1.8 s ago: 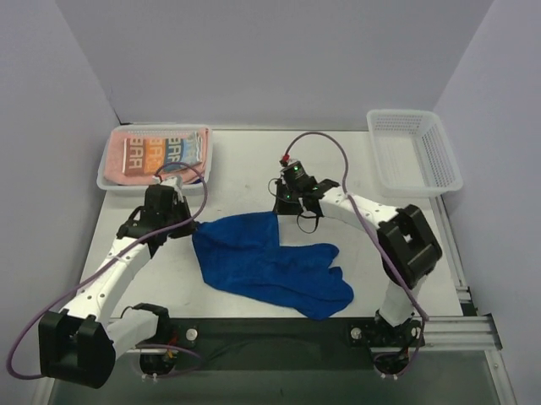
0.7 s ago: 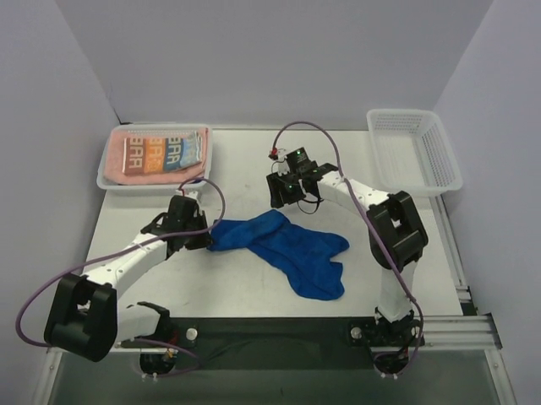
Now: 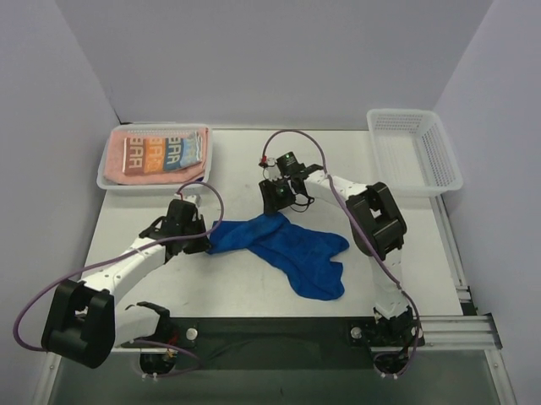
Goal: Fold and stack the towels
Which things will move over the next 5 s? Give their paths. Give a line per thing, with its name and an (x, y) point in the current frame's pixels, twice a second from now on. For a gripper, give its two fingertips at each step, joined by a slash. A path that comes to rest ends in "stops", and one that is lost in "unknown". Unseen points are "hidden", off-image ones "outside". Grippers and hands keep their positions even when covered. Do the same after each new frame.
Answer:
blue towel: (290, 251) (290, 252) (277, 235) (273, 172) (263, 139) (270, 153) (280, 186) (278, 209) (280, 194) (278, 191) (276, 198)
robot's left gripper: (211, 247)/(211, 247) (210, 246)/(210, 246) (202, 208)/(202, 208) (199, 137)/(199, 137) (188, 69)/(188, 69) (165, 80)/(165, 80) (180, 76)/(180, 76) (237, 131)/(237, 131) (242, 98)/(242, 98) (242, 134)/(242, 134) (233, 146)/(233, 146)
robot's right gripper: (265, 212)/(272, 209) (269, 214)/(269, 214) (274, 175)/(274, 175) (312, 117)/(312, 117) (341, 80)/(341, 80) (388, 87)/(388, 87) (385, 79)/(385, 79) (331, 121)/(331, 121) (331, 105)/(331, 105) (326, 134)/(326, 134) (324, 155)/(324, 155)

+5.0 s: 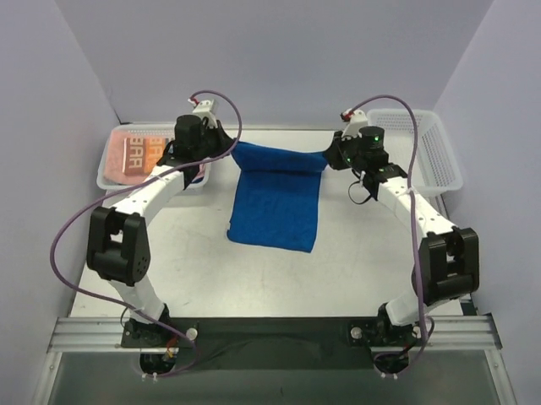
blue towel: (276, 197) (276, 205) (276, 205) (276, 205) (275, 208) (274, 212) (272, 217) stops
robot's left gripper: (234, 142)/(234, 142) (234, 197)/(234, 197) (221, 224)/(240, 222) (221, 210)/(242, 210) (241, 216)/(252, 217) (242, 230)/(251, 231) (239, 246)/(248, 247) (233, 245)/(249, 247) (229, 246)/(245, 248) (228, 250)/(244, 252) (229, 254)/(241, 255)
robot's right gripper: (325, 153)/(325, 153) (316, 215)/(316, 215) (310, 224)/(317, 226) (301, 212)/(311, 211) (303, 221)/(307, 221) (302, 225)/(306, 224) (306, 234)/(309, 233) (303, 236)/(309, 234) (301, 240)/(310, 237) (299, 235)/(310, 231) (290, 227)/(299, 224)

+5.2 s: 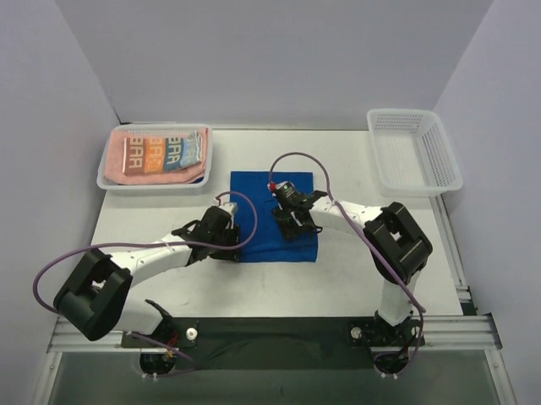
blue towel: (273, 217) (277, 220) (277, 221) (277, 221) (278, 222) stops
robot's left gripper: (229, 254)/(241, 255) (229, 255)/(241, 255) (230, 255)/(242, 255) (230, 255)/(241, 256) (230, 255)/(241, 256) (230, 255)/(241, 256) (230, 256)/(241, 256) (227, 254)/(243, 254) (229, 248)/(241, 248) (232, 251)/(243, 251) (252, 245)/(260, 246)
robot's right gripper: (287, 236)/(296, 232) (291, 241)/(300, 236) (293, 246)/(302, 241) (307, 238)/(314, 235) (309, 243)/(312, 242) (310, 240)/(310, 239) (314, 266)/(316, 265) (307, 266)/(314, 263) (288, 254)/(293, 252) (291, 280)/(296, 278) (303, 263)/(306, 262)

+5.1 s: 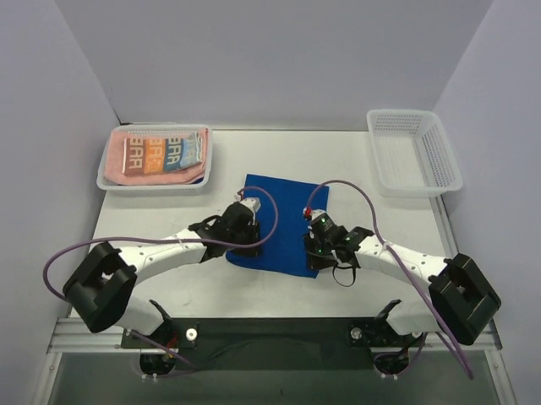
robot's left gripper: (254, 250)/(262, 251) (249, 273)/(255, 274) (238, 260)/(249, 261) (234, 278)/(242, 278) (230, 290)/(239, 291) (220, 219)/(241, 218) (245, 181)/(253, 180) (238, 189)/(247, 188) (226, 181)/(245, 182) (227, 180)/(239, 182) (227, 183)/(238, 184)
robot's right gripper: (306, 266)/(309, 265) (313, 270)/(316, 270) (313, 257)/(316, 257) (317, 272)/(320, 272) (324, 281)/(327, 281) (331, 212)/(336, 213) (307, 178)/(310, 179) (312, 187)/(315, 188) (319, 178)/(329, 180) (321, 185)/(331, 186) (319, 190)/(330, 192)

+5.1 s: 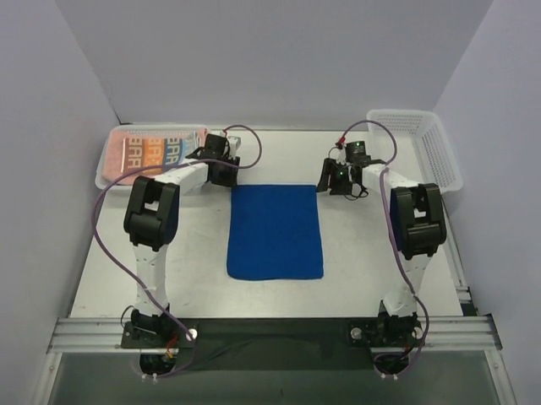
blue towel: (275, 233) (275, 233) (275, 233) (274, 233) (274, 232) (273, 230) (272, 236) (272, 243) (271, 247) (271, 250) (271, 252)
robot's left gripper: (228, 183)/(237, 185) (231, 185)/(235, 185) (232, 185)/(234, 186) (231, 185)/(232, 185) (231, 185)/(232, 185) (228, 177)/(229, 177) (225, 196)/(227, 196) (223, 219)/(225, 219) (222, 234)/(223, 234) (224, 259)/(225, 259) (225, 249)/(226, 249)
robot's right gripper: (318, 190)/(329, 192) (311, 183)/(321, 184) (308, 184)/(314, 185) (309, 185)/(309, 185) (309, 185)/(309, 185) (312, 182)/(312, 182) (314, 194)/(314, 194) (312, 216)/(312, 216) (314, 225)/(314, 225) (316, 243)/(316, 243) (316, 239)/(316, 239)

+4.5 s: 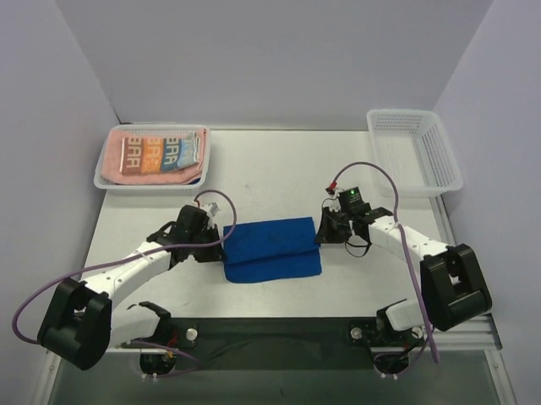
blue towel: (271, 250) (271, 252) (271, 254) (271, 255) (270, 256) (270, 256) (270, 261) (271, 262) (275, 262) (279, 261) (283, 260)
robot's left gripper: (225, 258)/(226, 257) (224, 253)/(225, 252) (222, 249)/(224, 248) (219, 268)/(221, 268) (215, 259)/(230, 258) (234, 263)/(239, 263) (231, 283)/(235, 283) (244, 263)/(251, 263) (250, 289)/(254, 290) (242, 274)/(251, 276) (235, 283)/(240, 284)
robot's right gripper: (316, 241)/(316, 241) (316, 242)/(316, 242) (316, 240)/(316, 240) (311, 265)/(311, 265) (303, 258)/(314, 256) (300, 260)/(302, 260) (306, 274)/(306, 274) (297, 261)/(299, 260) (295, 282)/(297, 282) (305, 276)/(307, 276) (319, 271)/(321, 271)

